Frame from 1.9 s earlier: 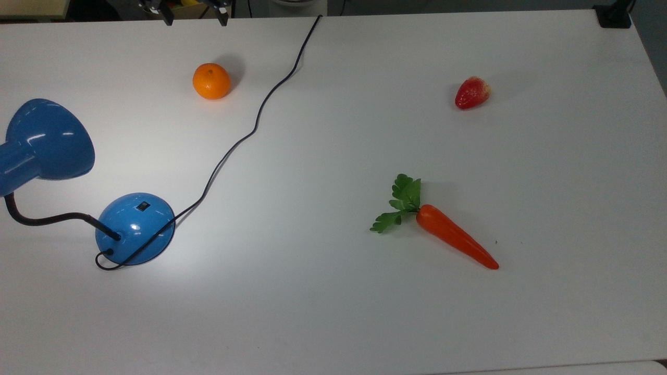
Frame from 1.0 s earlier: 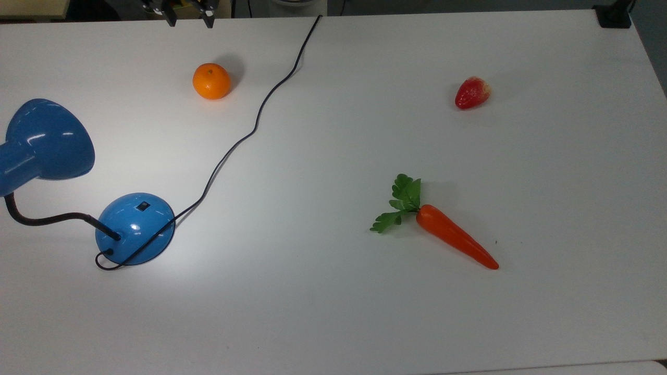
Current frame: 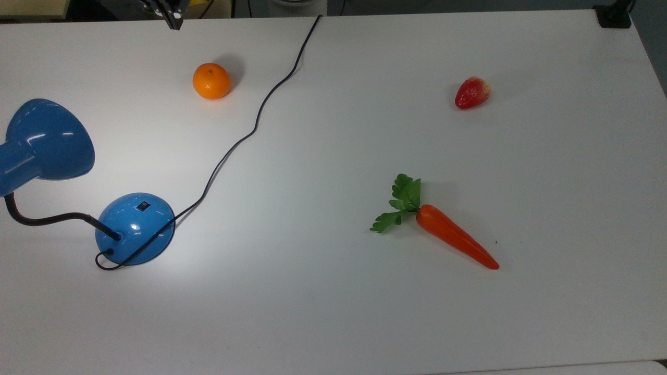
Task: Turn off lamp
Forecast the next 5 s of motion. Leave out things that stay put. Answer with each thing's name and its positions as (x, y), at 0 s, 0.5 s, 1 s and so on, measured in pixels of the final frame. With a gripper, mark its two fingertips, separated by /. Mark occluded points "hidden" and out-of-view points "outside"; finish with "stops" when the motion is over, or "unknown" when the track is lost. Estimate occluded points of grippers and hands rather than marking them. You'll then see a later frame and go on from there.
gripper: (174, 28)/(178, 28) (158, 65)/(160, 65) (142, 111)/(144, 112) (135, 144)/(137, 145) (140, 167)/(142, 168) (150, 193)/(152, 194) (146, 197)/(148, 198) (142, 201)/(144, 202) stops

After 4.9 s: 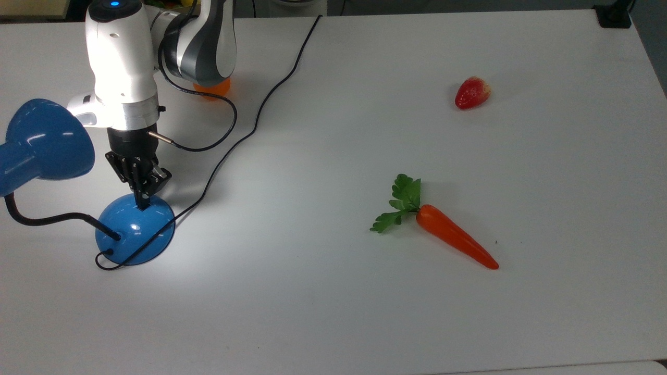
gripper: (143, 204)/(145, 205) (144, 205)/(146, 206) (144, 205)/(146, 206) (145, 203)/(147, 204) (147, 174)/(149, 175) (158, 121)/(163, 123) (168, 66)/(197, 72) (171, 33)/(222, 40) (170, 28)/(221, 33) (172, 22)/(223, 25) (170, 21)/(221, 24)

